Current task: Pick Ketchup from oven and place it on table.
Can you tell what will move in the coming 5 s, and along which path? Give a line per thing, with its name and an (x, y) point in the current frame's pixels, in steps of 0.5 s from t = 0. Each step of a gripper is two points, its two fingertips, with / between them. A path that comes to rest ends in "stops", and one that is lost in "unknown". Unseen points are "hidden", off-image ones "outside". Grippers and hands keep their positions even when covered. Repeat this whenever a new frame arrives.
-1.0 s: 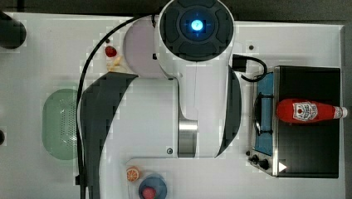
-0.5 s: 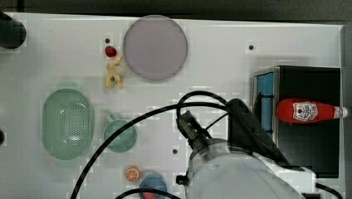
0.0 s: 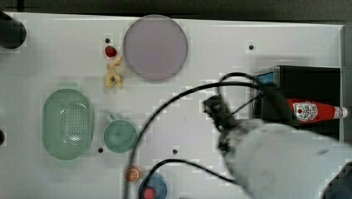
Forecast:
red ketchup bottle: (309, 112) (309, 112) hidden hidden (309, 112) (280, 104) (198, 83) (186, 82) (193, 97) (192, 105) hidden
gripper: (247, 152)/(227, 114) (301, 134)/(294, 100) (317, 135)/(315, 105) (311, 122)/(311, 94) (303, 121)/(303, 100) (308, 115)/(304, 91) (212, 78)/(195, 52) (181, 106)/(167, 89) (194, 122)/(183, 107) (197, 123)/(183, 104) (191, 112)/(173, 90)

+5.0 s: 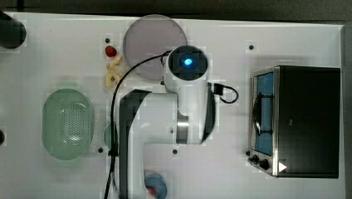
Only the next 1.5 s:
gripper: (195, 104)/(176, 80) (201, 96)/(177, 65) (200, 105)/(176, 75) (207, 99)/(183, 67)

